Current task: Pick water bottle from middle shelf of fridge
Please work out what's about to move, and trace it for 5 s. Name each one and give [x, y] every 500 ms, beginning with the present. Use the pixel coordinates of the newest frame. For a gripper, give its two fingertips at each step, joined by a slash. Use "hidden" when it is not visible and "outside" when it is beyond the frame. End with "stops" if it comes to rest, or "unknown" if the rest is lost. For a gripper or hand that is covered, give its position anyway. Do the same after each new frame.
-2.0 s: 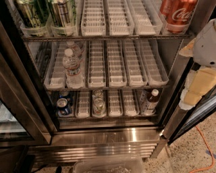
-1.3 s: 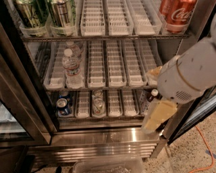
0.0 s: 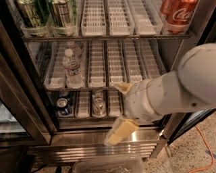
robot gripper: [106, 144]/[114, 85] [79, 136]/[94, 81] [70, 130]/[89, 78] [66, 130]/[90, 80] [68, 123]/[100, 81] [64, 114]/[101, 77] [56, 110]/[95, 74] [55, 107]/[94, 72] [51, 103]/[91, 68] [51, 97]/[89, 66] [51, 92]/[86, 64]

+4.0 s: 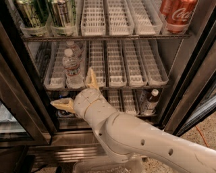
robot gripper: [51, 103]/[91, 68] [51, 97]/[89, 66] [51, 92]/[86, 64] [57, 85]/[81, 66] [59, 81]/[84, 65] [58, 81]/[88, 64] [56, 78]/[86, 64] [55, 75]/[85, 64] [56, 74]/[85, 64] [61, 72]/[82, 65] [63, 71]/[81, 65]

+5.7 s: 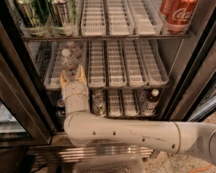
clear water bottle: [71, 69] [71, 65] [73, 59] [72, 62] [72, 64] [73, 65] [76, 69] [75, 71] [74, 72] [81, 81] [86, 98]
clear water bottle: [75, 59] [75, 60] [74, 62] hidden hidden hidden hidden [70, 72] stops
clear water bottle: [77, 50] [77, 50] [77, 51] [77, 53] [77, 54] [77, 55] [77, 57] [86, 67] [89, 71] stops
robot gripper: [63, 71]/[81, 66] [63, 67]/[81, 61] [63, 60]/[83, 55] [61, 65]/[82, 58] [61, 67]/[82, 60] [62, 69]/[83, 62] [65, 72]/[87, 65] [64, 74]/[86, 66] [64, 75]/[85, 67] [70, 84]/[92, 76] [75, 100]/[98, 91]

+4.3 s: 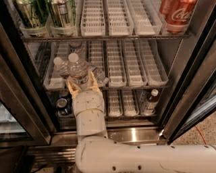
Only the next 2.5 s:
clear water bottle: [79, 76] [84, 92] [91, 104] [96, 110] [103, 100] [117, 86]
robot gripper: [69, 79]/[90, 71] [73, 95]/[96, 86] [78, 107]/[103, 97] [81, 114]/[109, 103] [91, 103]/[116, 93] [106, 92]/[127, 82]

